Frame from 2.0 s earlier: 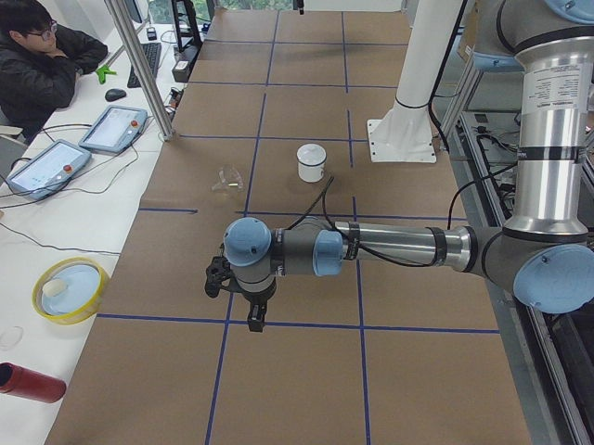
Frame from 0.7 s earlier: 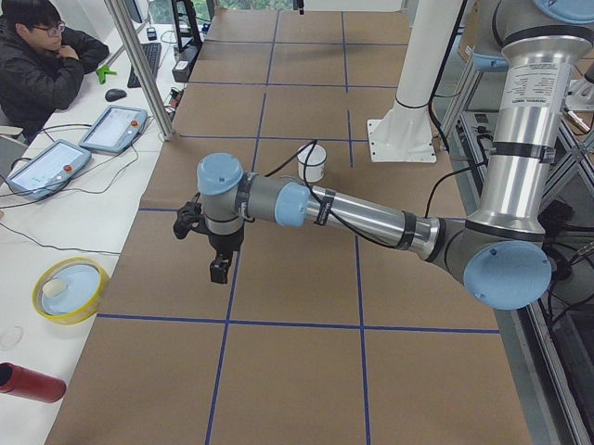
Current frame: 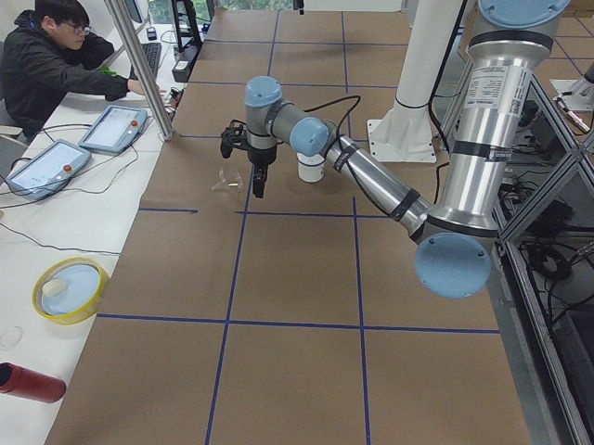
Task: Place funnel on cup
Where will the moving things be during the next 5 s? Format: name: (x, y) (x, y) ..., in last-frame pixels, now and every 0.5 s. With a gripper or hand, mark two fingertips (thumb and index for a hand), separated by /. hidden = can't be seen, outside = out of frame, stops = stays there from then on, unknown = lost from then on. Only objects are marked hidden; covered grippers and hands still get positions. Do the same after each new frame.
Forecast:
robot's left gripper: (260, 196)/(264, 174) (286, 171)/(286, 150) (305, 155)/(301, 137) (315, 148)/(309, 131) (318, 149)/(312, 133) (316, 153)/(311, 140) (314, 155)/(311, 144) (313, 154)/(311, 145) stops

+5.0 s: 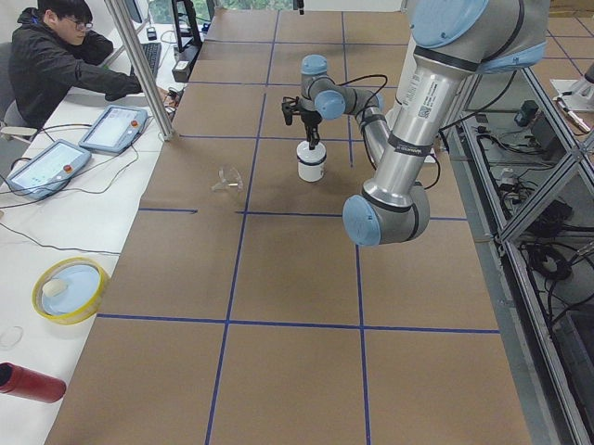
white round lid: (311, 150) (299, 146) (296, 167) (295, 181) (294, 190) (292, 200) stops
hand on the left: (165, 92)/(174, 98) (165, 93)/(174, 99) (165, 93)/(174, 100) (159, 99)/(168, 104) (152, 106)/(160, 110) (144, 114)/(152, 116) (142, 111)/(150, 113) (141, 109)/(149, 111) (139, 106)/(148, 108) (118, 92)/(125, 95) (93, 76)/(100, 82)
hand on the right: outside (77, 57)/(84, 63) (76, 59)/(84, 67) (79, 62)/(83, 69) (82, 63)/(82, 71) (85, 65)/(82, 73) (85, 64)/(81, 73) (85, 63)/(80, 73) (84, 61)/(79, 72) (75, 58)/(73, 66) (64, 54)/(66, 59)
robot's left gripper: (312, 149)/(310, 143) (301, 143)/(299, 137) (298, 166)/(297, 159) (292, 189)/(292, 182) (295, 198)/(294, 191) (294, 198)/(293, 186) (278, 189)/(274, 171) (258, 177)/(246, 160) (240, 175)/(222, 161) (231, 177)/(211, 163) (236, 178)/(217, 166)

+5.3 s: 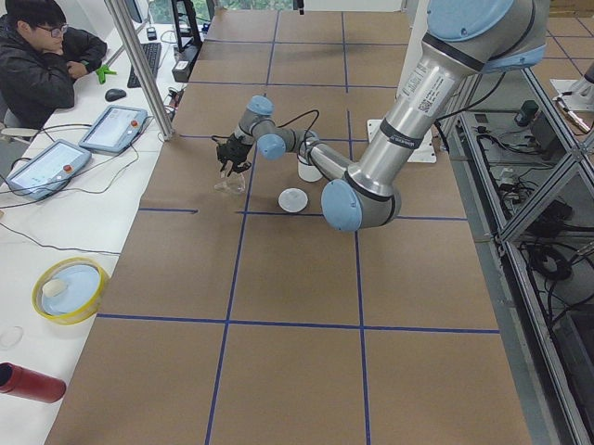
clear funnel: (231, 183) (232, 168) (245, 154) (281, 141) (300, 139) (311, 142) (316, 146) (313, 151) stops
robot's left gripper: (232, 177)/(221, 170) (223, 164)/(221, 162) (232, 141)/(230, 139) (266, 128)/(264, 126) (311, 128)/(310, 127) (318, 134)/(317, 133) (314, 139)/(312, 137) (316, 139)/(310, 130) (297, 137)/(293, 124) (268, 147)/(269, 131) (229, 190)/(239, 170)

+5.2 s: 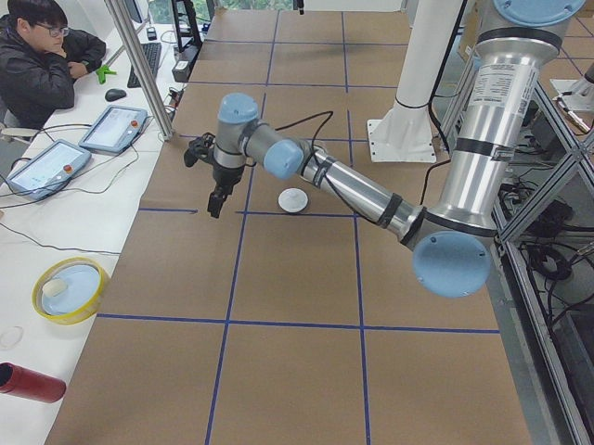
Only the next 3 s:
robot's left gripper: (216, 216)/(228, 195) (216, 291)/(228, 263) (238, 328)/(250, 297) (254, 324)/(263, 291) (268, 330)/(274, 296) stops

